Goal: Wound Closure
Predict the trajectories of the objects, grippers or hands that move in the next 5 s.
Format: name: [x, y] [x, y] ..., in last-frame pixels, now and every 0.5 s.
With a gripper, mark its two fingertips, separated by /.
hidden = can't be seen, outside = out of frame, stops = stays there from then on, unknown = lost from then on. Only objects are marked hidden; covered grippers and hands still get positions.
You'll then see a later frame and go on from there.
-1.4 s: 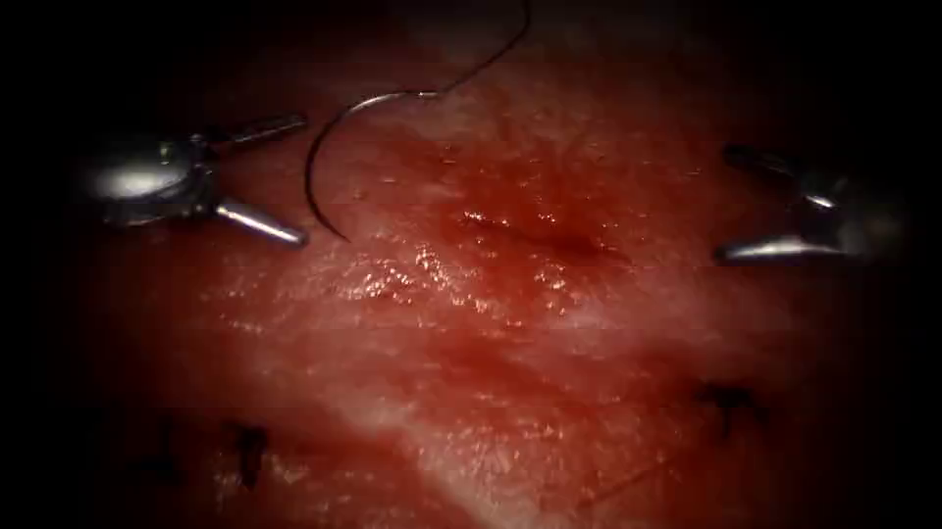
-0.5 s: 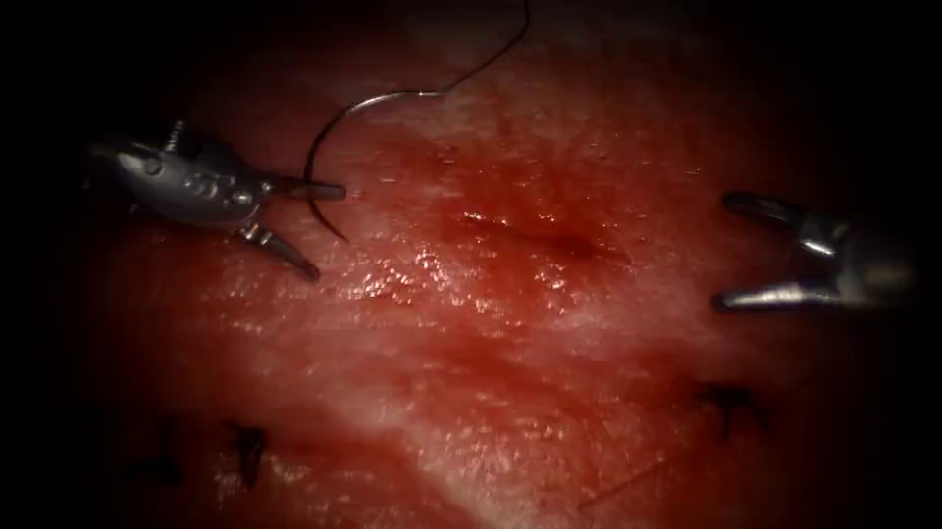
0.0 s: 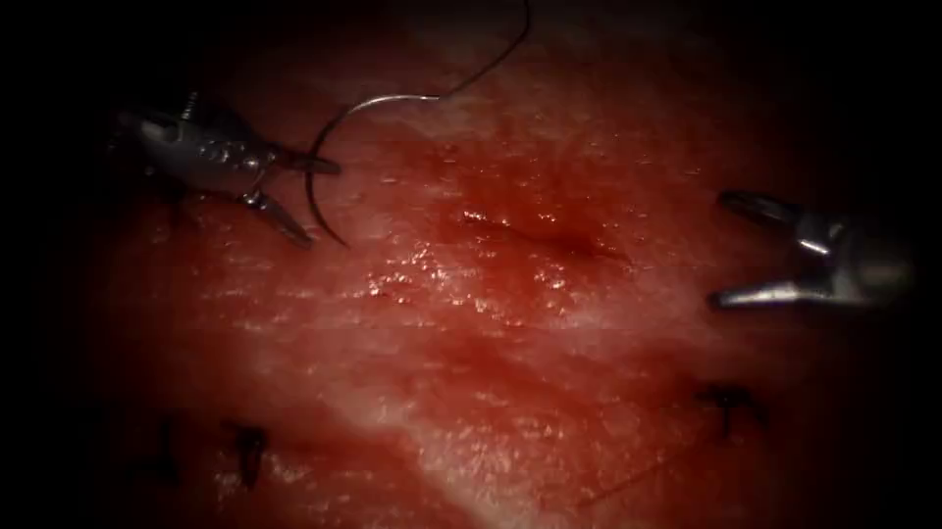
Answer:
curved suture needle: [349, 145] [336, 143] [324, 140] [328, 159] [425, 179] [445, 201] [452, 219] [453, 225] [455, 240] [502, 240] [575, 173]
suture thread: [502, 54] [433, 42] [364, 30] [327, 29] [467, 15] [492, 28] [502, 38] [503, 44] [502, 47] [558, 53] [623, 32]
left gripper: [340, 169]/[311, 242] [354, 176]/[333, 231] [368, 183]/[355, 220] [393, 207]/[384, 231] [477, 281]/[464, 312] [489, 309]/[474, 339] [497, 323]/[481, 353] [500, 323]/[484, 356] [500, 338]/[484, 367] [502, 173]/[405, 391] [492, 225]/[456, 334]
right gripper: [718, 198]/[709, 300] [706, 175]/[697, 268] [694, 152]/[684, 236] [671, 122]/[664, 191] [581, 119]/[584, 176] [495, 119]/[499, 176] [446, 116]/[449, 170] [422, 123]/[425, 176] [409, 143]/[411, 160] [459, 138]/[462, 156] [562, 69]/[558, 87]

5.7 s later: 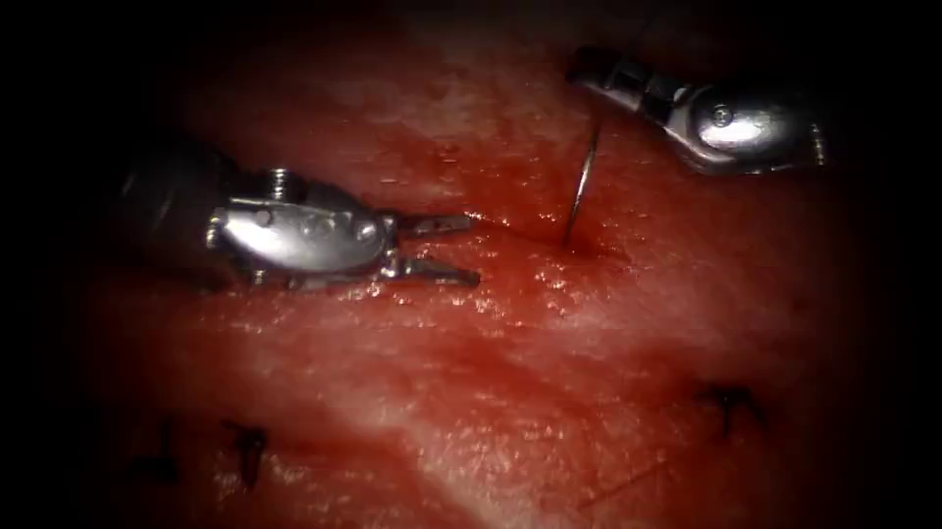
curved suture needle: [587, 162] [581, 147] [570, 151] [560, 148] [557, 141] [550, 163] [546, 208] [562, 192] [560, 168] stops
suture thread: [643, 29] [662, 35] [678, 57] [662, 86] [647, 122] [638, 149] [650, 183] [704, 139] [721, 93] [695, 72] [648, 44]
left gripper: [471, 222]/[478, 279] [517, 272]/[520, 314] [500, 293]/[501, 327] [496, 306]/[495, 339] [491, 307]/[491, 340] [487, 307]/[489, 342] [482, 307]/[483, 343] [490, 306]/[491, 342] [516, 296]/[512, 331] [517, 293]/[515, 329] [512, 300]/[514, 334]
right gripper: [573, 56]/[568, 75] [568, 49]/[562, 71] [558, 56]/[549, 81] [547, 62]/[538, 88] [542, 60]/[533, 85] [535, 89]/[526, 113] [529, 142]/[520, 167] [544, 136]/[535, 160] [565, 97]/[554, 121] [564, 91]/[554, 114] [568, 75]/[562, 96]

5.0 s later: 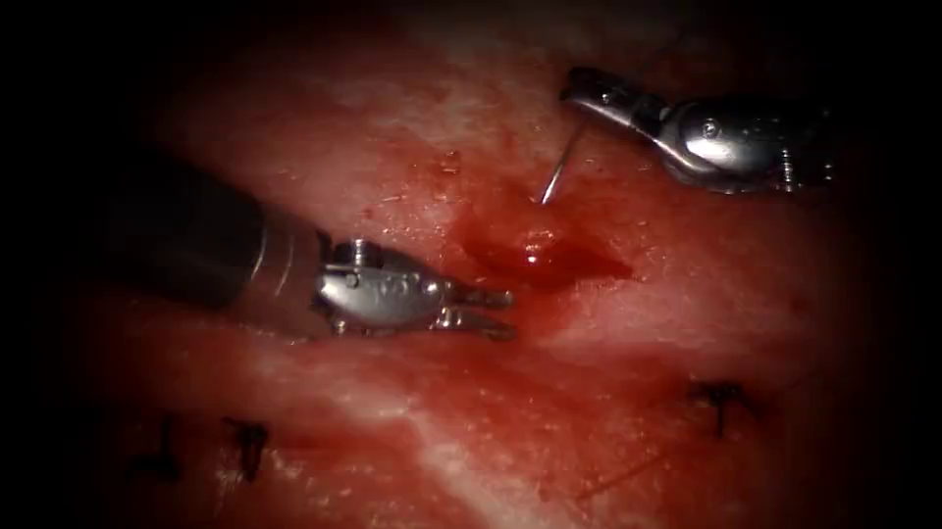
curved suture needle: [562, 162] [551, 171] [540, 180] [534, 191] [532, 202] [529, 214] [524, 238] [523, 260] [530, 225] [531, 213] [533, 205]
suture thread: [648, 44] [628, 47] [608, 49] [598, 52] [593, 56] [588, 60] [591, 72] [617, 88] [602, 66] [594, 59] [589, 54]
left gripper: [512, 300]/[514, 334] [504, 300]/[505, 333] [495, 300]/[496, 332] [490, 301]/[491, 333] [487, 304]/[489, 335] [483, 307]/[486, 336] [479, 304]/[482, 334] [478, 295]/[478, 328] stops
right gripper: [568, 75]/[562, 96] [552, 84]/[546, 103] [535, 92]/[529, 110] [525, 105]/[519, 123] [518, 121]/[513, 139] [512, 136]/[507, 155] [505, 161]/[497, 189] [508, 191]/[493, 240] [527, 151]/[506, 206] [523, 139]/[512, 172] [522, 133]/[517, 152]

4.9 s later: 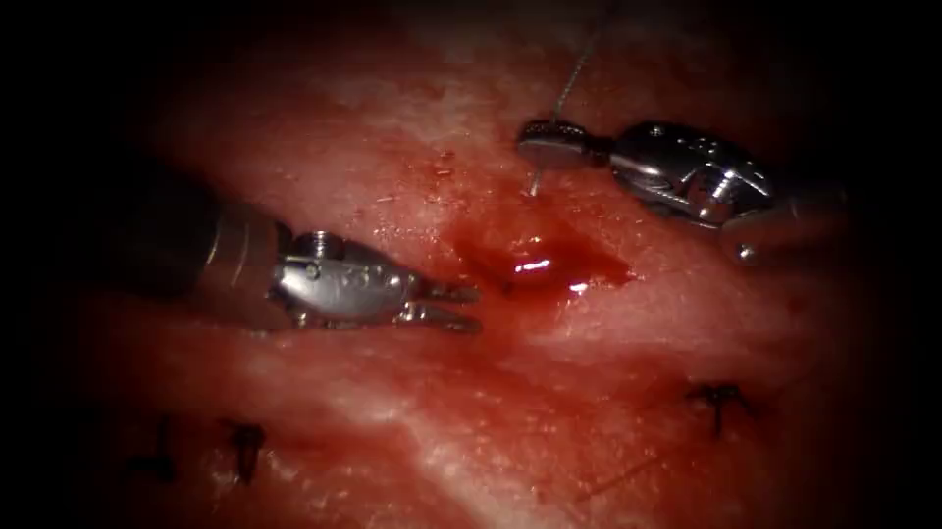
curved suture needle: [533, 203] [532, 213] [532, 222] [532, 208] [534, 200] [534, 201] [530, 206] [524, 222] [504, 291] [493, 263] [488, 147]
suture thread: [587, 53] [594, 57] [601, 60] [603, 50] [603, 47] [592, 49] [577, 57] [581, 68] [545, 82] [515, 91] [532, 100]
left gripper: [478, 295]/[480, 328] [475, 294]/[474, 326] [471, 292]/[469, 325] [486, 279]/[479, 333] [530, 265]/[520, 333] [548, 261]/[542, 306] [547, 259]/[544, 285] [548, 264]/[548, 289] [525, 331]/[518, 357] [514, 302]/[508, 333] [515, 196]/[515, 231]
right gripper: [520, 129]/[517, 145] [531, 146]/[520, 177] [542, 164]/[524, 209] [581, 153]/[567, 201] [594, 150]/[580, 197] [594, 150]/[580, 198] [595, 150]/[582, 198] [596, 150]/[583, 198] [593, 149]/[578, 198] [601, 142]/[587, 191] [623, 120]/[608, 170]

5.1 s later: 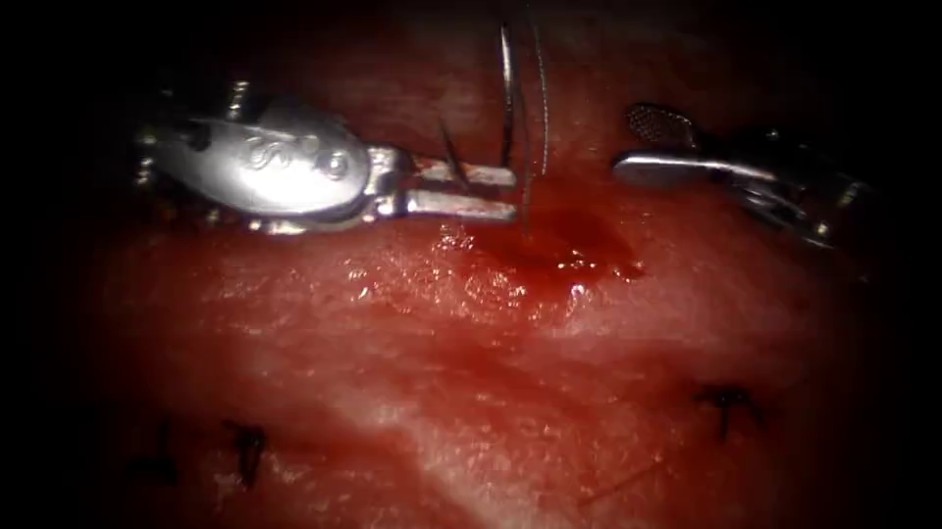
curved suture needle: [487, 126] [509, 213] [531, 228] [535, 233] [555, 238] [581, 244] [575, 243] [568, 241] [564, 226] [554, 206] [546, 212]
suture thread: [537, 103] [548, 125] [548, 107] [549, 103] [550, 113] [551, 125] [553, 123] [561, 115] [568, 108] [568, 112] [570, 117]
left gripper: [515, 178]/[515, 213] [531, 284]/[533, 314] [553, 306]/[554, 335] [556, 312]/[556, 342] [535, 295]/[533, 318] [509, 272]/[506, 287] [516, 252]/[511, 264] [529, 245]/[521, 256] [535, 251]/[525, 264] [518, 267]/[512, 294] [494, 278]/[491, 312]
right gripper: [627, 116]/[612, 166] [603, 179]/[603, 213] [546, 209]/[543, 223] [512, 211]/[509, 221] [531, 189]/[528, 204] [562, 163]/[559, 184] [560, 156]/[556, 177] [560, 145]/[554, 165] [562, 124]/[555, 145] [555, 109]/[548, 135] [541, 124]/[534, 150]

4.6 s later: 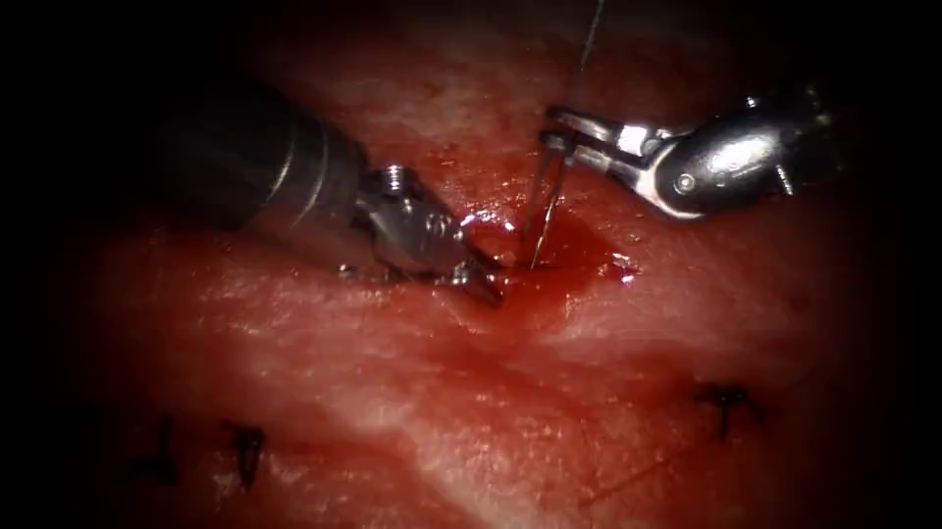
curved suture needle: [551, 206] [544, 215] [539, 224] [537, 227] [532, 238] [530, 247] [530, 253] [522, 254] [520, 263] [518, 274] [516, 286]
left gripper: [505, 269]/[500, 301] [490, 282]/[488, 316] [477, 296]/[477, 332] [493, 330]/[495, 365] [493, 348]/[496, 382] [492, 356]/[495, 389] [489, 361]/[492, 393] [490, 364]/[495, 395] [491, 366]/[495, 398] [484, 358]/[485, 395] [476, 348]/[474, 391]
right gripper: [549, 112]/[542, 138] [538, 128]/[531, 154] [527, 145]/[521, 170] [533, 147]/[526, 172] [527, 155]/[519, 181] [524, 162]/[518, 185] [530, 166]/[524, 189] [511, 155]/[504, 179] [499, 176]/[494, 198] [496, 200]/[491, 222] [494, 225]/[489, 247]

